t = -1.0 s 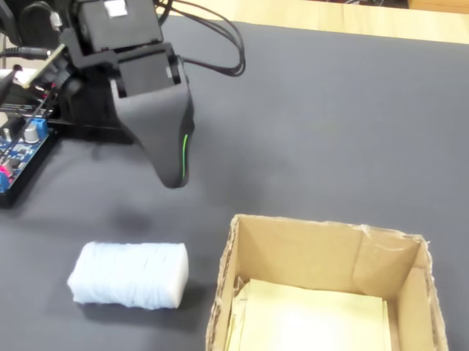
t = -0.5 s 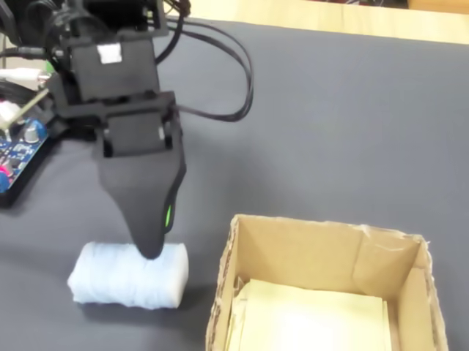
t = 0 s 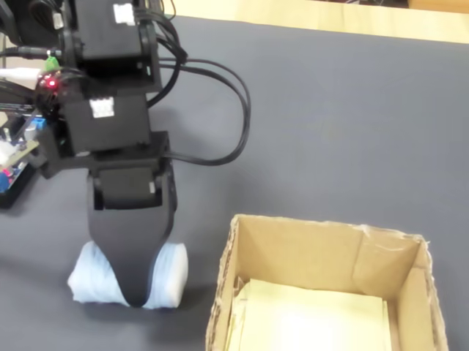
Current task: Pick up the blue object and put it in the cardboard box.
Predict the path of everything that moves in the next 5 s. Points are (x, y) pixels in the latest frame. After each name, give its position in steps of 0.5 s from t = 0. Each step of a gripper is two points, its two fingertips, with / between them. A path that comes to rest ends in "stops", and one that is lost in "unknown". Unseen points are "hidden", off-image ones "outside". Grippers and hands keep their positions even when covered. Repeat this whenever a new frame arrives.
light blue yarn spool: (129, 275) (129, 268) (133, 261) (157, 223) (182, 185) (210, 239) (238, 292) (260, 335) stops
black robot gripper: (136, 304)/(152, 254) (145, 299)/(151, 257) (154, 280)/(153, 263) (182, 224)/(175, 241) (210, 169)/(197, 219) (271, 160)/(249, 210) (331, 151)/(301, 202) (394, 110)/(357, 168) (370, 55)/(336, 111) (316, 86)/(280, 130) (298, 102)/(262, 140)

